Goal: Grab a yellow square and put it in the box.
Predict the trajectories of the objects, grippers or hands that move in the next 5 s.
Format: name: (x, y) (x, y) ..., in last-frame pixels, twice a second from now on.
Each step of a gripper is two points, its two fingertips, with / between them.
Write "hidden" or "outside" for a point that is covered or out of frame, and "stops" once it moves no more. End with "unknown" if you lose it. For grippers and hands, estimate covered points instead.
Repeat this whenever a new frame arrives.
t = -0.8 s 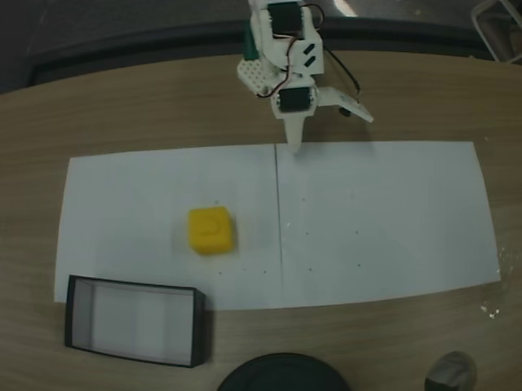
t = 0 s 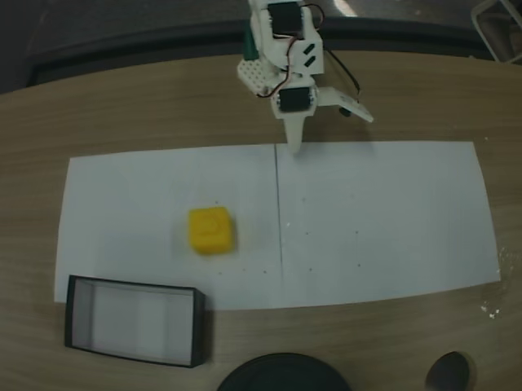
yellow cube block: (210, 231) (210, 231) (210, 231) (210, 231) (210, 231) (210, 231) (212, 227) (174, 244) (139, 291) (124, 306) (117, 309)
white robot gripper: (294, 152)/(294, 148) (294, 152)/(294, 148) (294, 152)/(294, 148) (282, 147)/(281, 143) (248, 171)/(252, 158) (211, 225)/(224, 187) (198, 248)/(212, 212) (155, 259)/(174, 228) (120, 303)/(142, 269) (106, 317)/(130, 282) (133, 290)/(149, 271)

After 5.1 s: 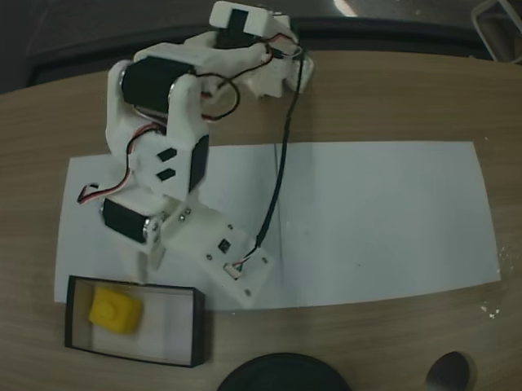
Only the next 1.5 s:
white robot gripper: (140, 283)/(154, 268) outside outside (281, 149)/(281, 144)

